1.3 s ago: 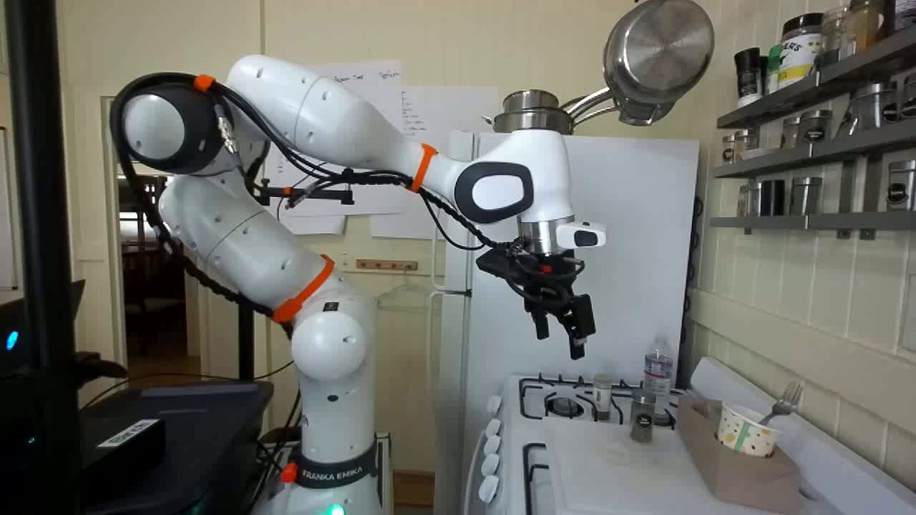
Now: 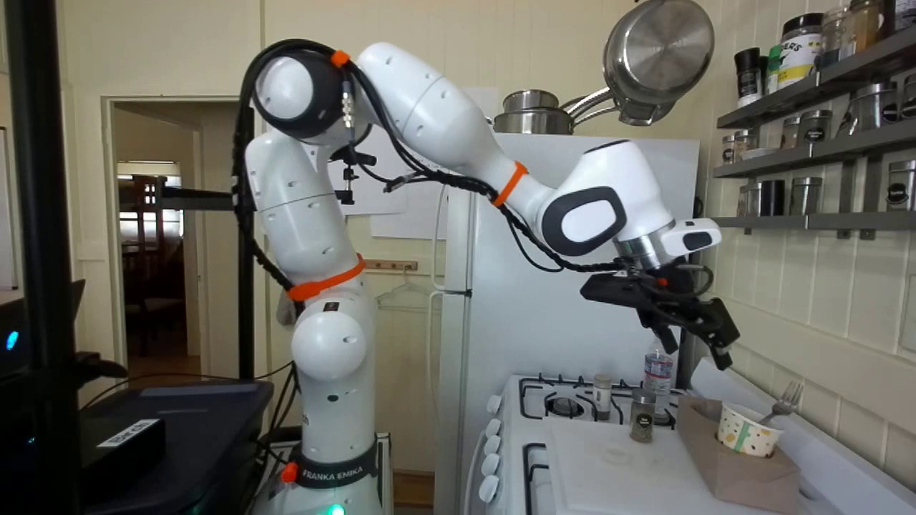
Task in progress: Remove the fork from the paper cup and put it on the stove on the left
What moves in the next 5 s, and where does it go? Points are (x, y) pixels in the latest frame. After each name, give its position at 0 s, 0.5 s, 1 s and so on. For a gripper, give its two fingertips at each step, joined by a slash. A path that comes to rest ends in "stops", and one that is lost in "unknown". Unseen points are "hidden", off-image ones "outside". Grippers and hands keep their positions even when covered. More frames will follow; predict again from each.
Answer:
metal fork: (770, 413) (770, 413) (770, 413) (770, 413) (770, 413) (770, 413) (770, 413) (770, 413) hidden (750, 389) (709, 332)
gripper: (721, 365)/(672, 352) (756, 377)/(702, 363) (758, 377)/(710, 363) (769, 412)/(728, 390) (782, 414)/(755, 398) (774, 422)/(753, 409) (763, 432)/(749, 422) (767, 441)/(750, 431) (773, 443)/(766, 439) (763, 402)/(757, 400) (736, 318)/(730, 317)

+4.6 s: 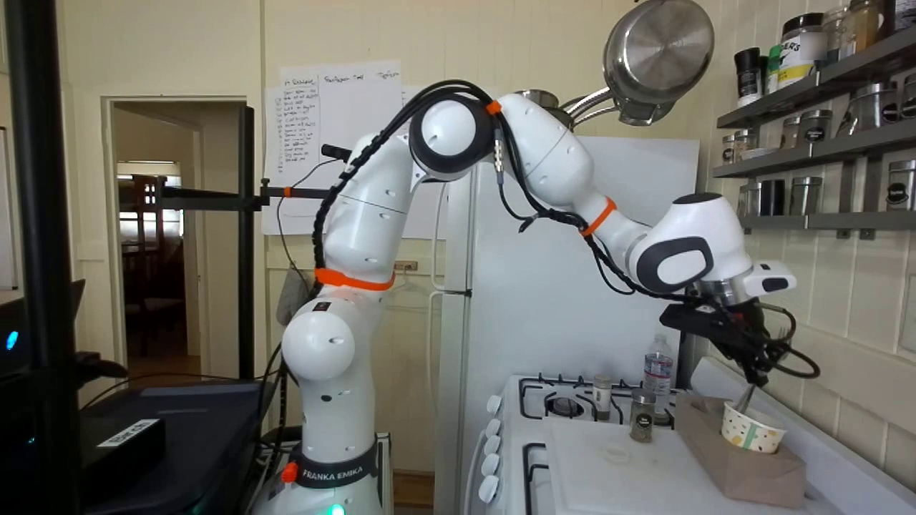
metal fork: (750, 389) (699, 318) (629, 311) (592, 312) (559, 320) (543, 329) (546, 342) (548, 355) (550, 368) (552, 378) (552, 383)
gripper: (762, 385)/(755, 383) (714, 310)/(708, 309) (615, 306)/(610, 305) (605, 310)/(601, 309) (555, 323)/(551, 322) (542, 332)/(539, 330) (530, 357)/(527, 355) (549, 374)/(546, 373) (549, 379)/(545, 378) (552, 385)/(549, 384) (551, 389)/(548, 387)

